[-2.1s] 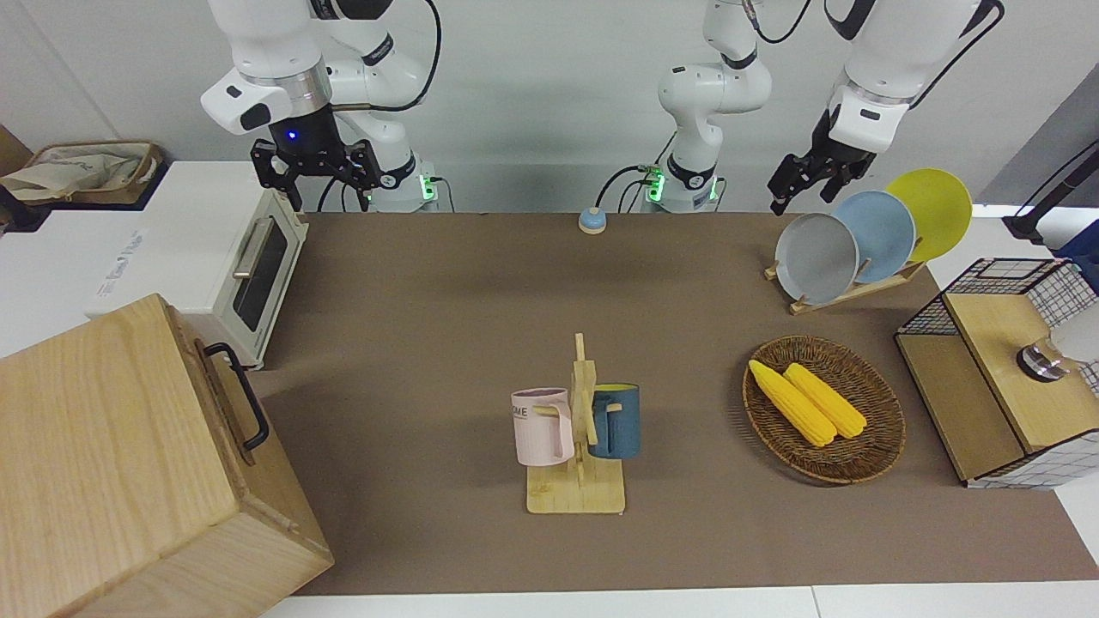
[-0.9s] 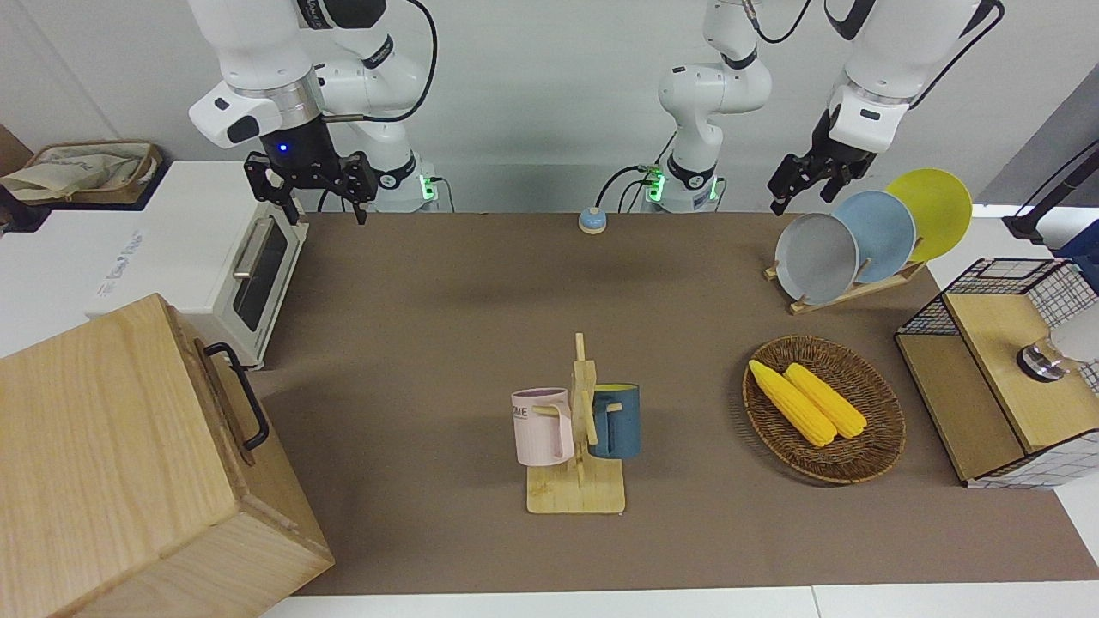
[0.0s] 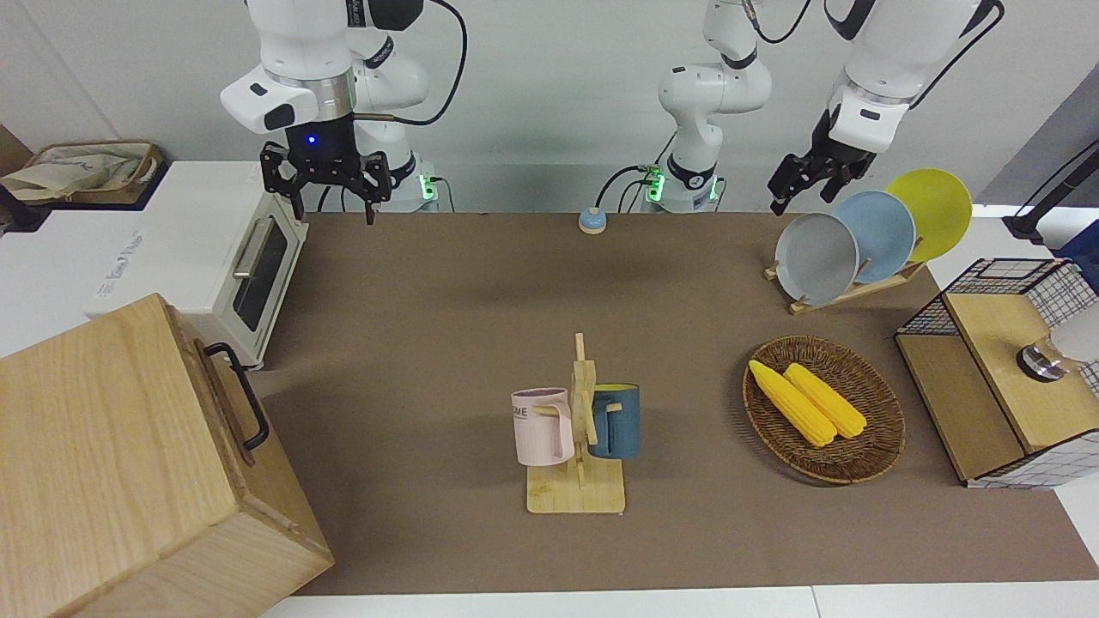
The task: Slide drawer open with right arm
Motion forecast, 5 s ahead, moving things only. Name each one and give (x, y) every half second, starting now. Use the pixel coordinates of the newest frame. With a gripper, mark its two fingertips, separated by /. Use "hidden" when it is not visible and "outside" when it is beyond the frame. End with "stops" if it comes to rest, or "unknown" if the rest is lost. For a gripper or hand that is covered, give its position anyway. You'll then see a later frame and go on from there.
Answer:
left gripper: (299, 218)/(371, 223) (299, 213)/(373, 225) (312, 216)/(371, 249) (323, 246)/(368, 284) (328, 277)/(365, 313) (324, 299)/(357, 334) (262, 351)/(296, 381) (243, 365)/(279, 394) (228, 383)/(259, 407) (232, 388)/(253, 404) (236, 392)/(248, 402)

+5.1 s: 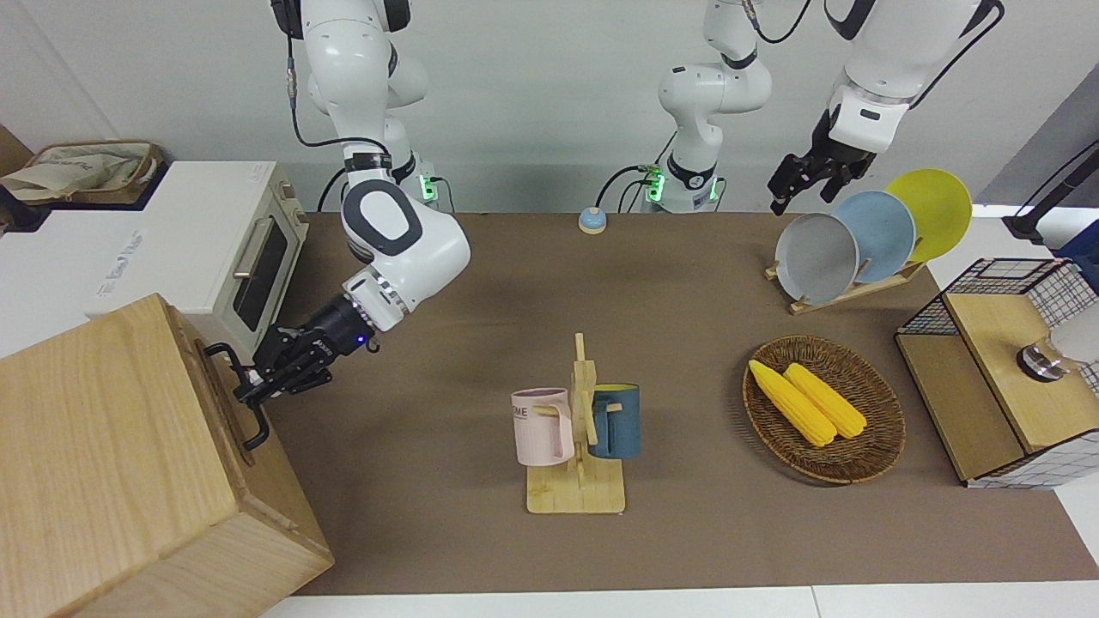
wooden drawer with black handle: (134, 467) (155, 457) (224, 420) (269, 394) (297, 378) (311, 371) stops
small green packet: hidden hidden (256, 381) (303, 355) (332, 339) (347, 331) stops
left gripper: (237, 393)/(247, 402) (257, 383)/(266, 392) (329, 346)/(338, 354) (376, 319)/(384, 327) (404, 303)/(412, 311) (417, 294)/(426, 302) (422, 288)/(431, 297) (424, 276)/(441, 292) (444, 254)/(468, 284) (449, 245)/(482, 274) (438, 230)/(490, 246)

